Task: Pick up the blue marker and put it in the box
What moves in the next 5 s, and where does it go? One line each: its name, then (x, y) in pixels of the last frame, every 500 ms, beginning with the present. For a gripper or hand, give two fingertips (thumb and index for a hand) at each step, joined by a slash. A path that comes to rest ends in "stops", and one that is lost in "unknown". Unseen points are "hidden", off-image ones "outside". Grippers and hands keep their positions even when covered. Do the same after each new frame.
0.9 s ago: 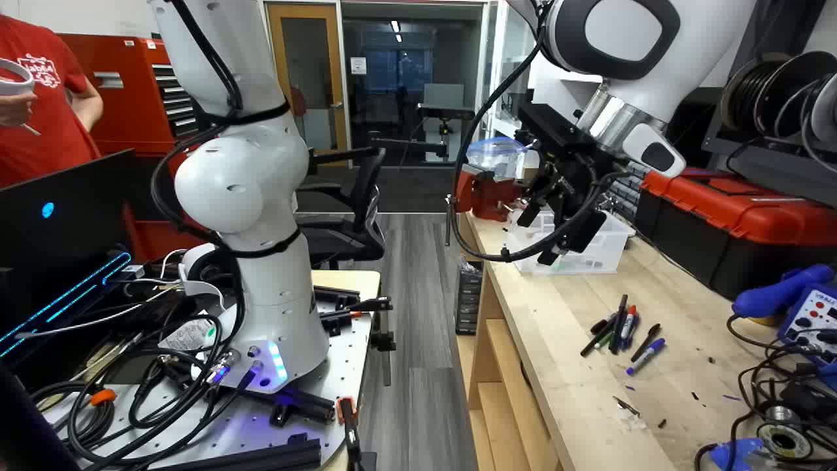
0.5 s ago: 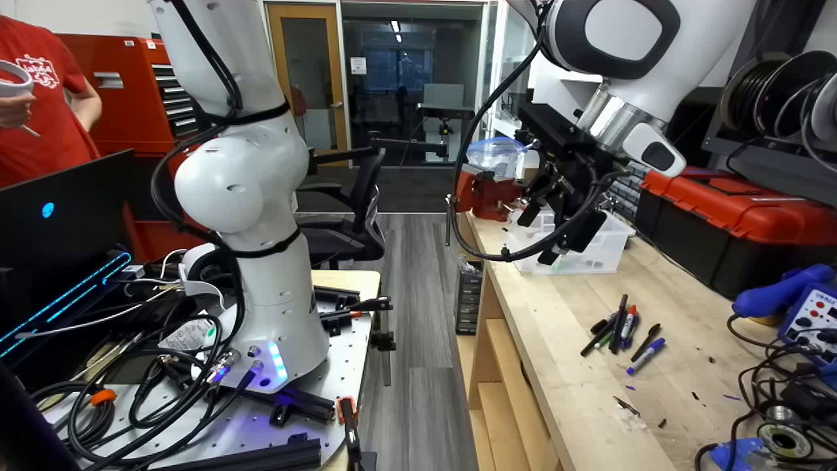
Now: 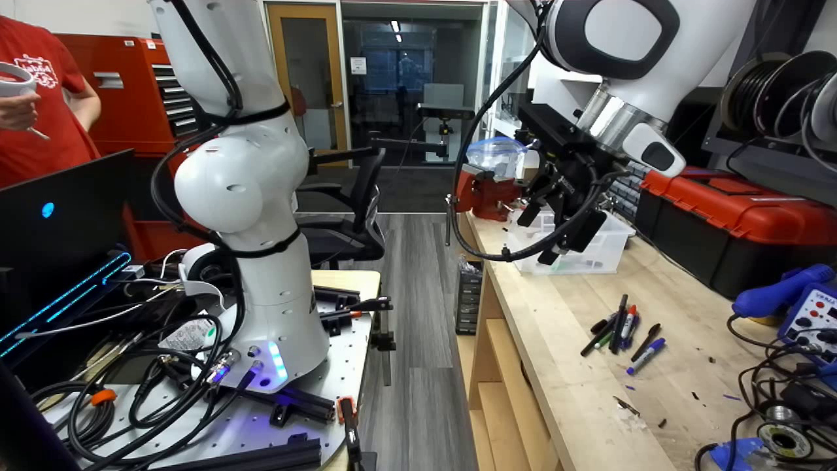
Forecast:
human hand: (20, 89)/(39, 97) (36, 100)/(72, 103) (63, 105)/(96, 103) (79, 101)/(110, 96) (40, 90)/(69, 91) (13, 88)/(42, 94) (13, 105)/(45, 108) (13, 123)/(48, 122) (17, 135)/(54, 133) (18, 143)/(55, 141) (15, 151)/(51, 149)
gripper: (544, 263)/(524, 228) (570, 266)/(543, 235) (625, 279)/(584, 252) (660, 276)/(609, 256) (664, 268)/(612, 251) (662, 281)/(611, 262) (668, 301)/(615, 282) (674, 314)/(619, 297) (682, 341)/(625, 322) (683, 357)/(626, 337) (678, 365)/(621, 345)

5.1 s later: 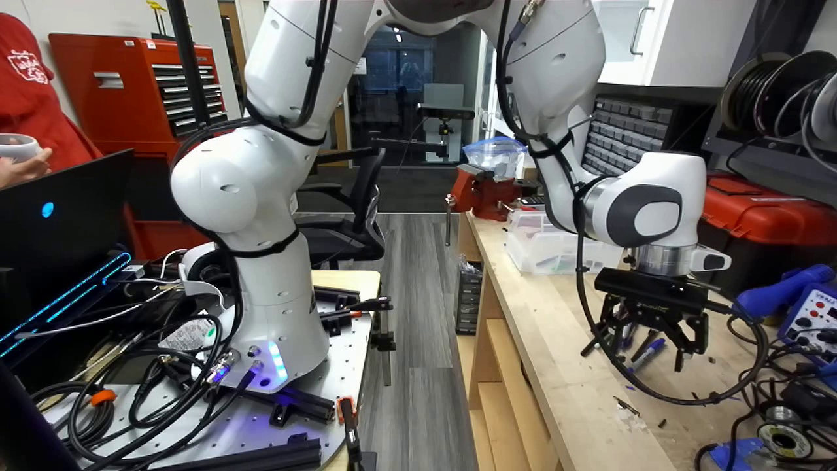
blue marker: (646, 356) (646, 356) (646, 356) (645, 359) (649, 346) (651, 300) (639, 253) (621, 226) (604, 209) (592, 209) (583, 221)
human hand: (14, 153)/(50, 152) (12, 158)/(45, 155) (9, 154)/(41, 150) (6, 142)/(38, 138) (8, 102)/(39, 104) (31, 65)/(64, 71) (61, 52)/(92, 58) (89, 53)/(116, 59) (116, 62)/(141, 68) (128, 70)/(153, 77) (120, 72)/(147, 78)
gripper: (676, 367)/(620, 348) (668, 376)/(613, 356) (660, 379)/(623, 365) (648, 372)/(638, 368) (649, 359)/(643, 357) (658, 307)/(652, 305) (638, 259)/(632, 258) (625, 225)/(620, 223) (604, 207)/(601, 205) (594, 215)/(591, 213) (580, 223)/(577, 221)

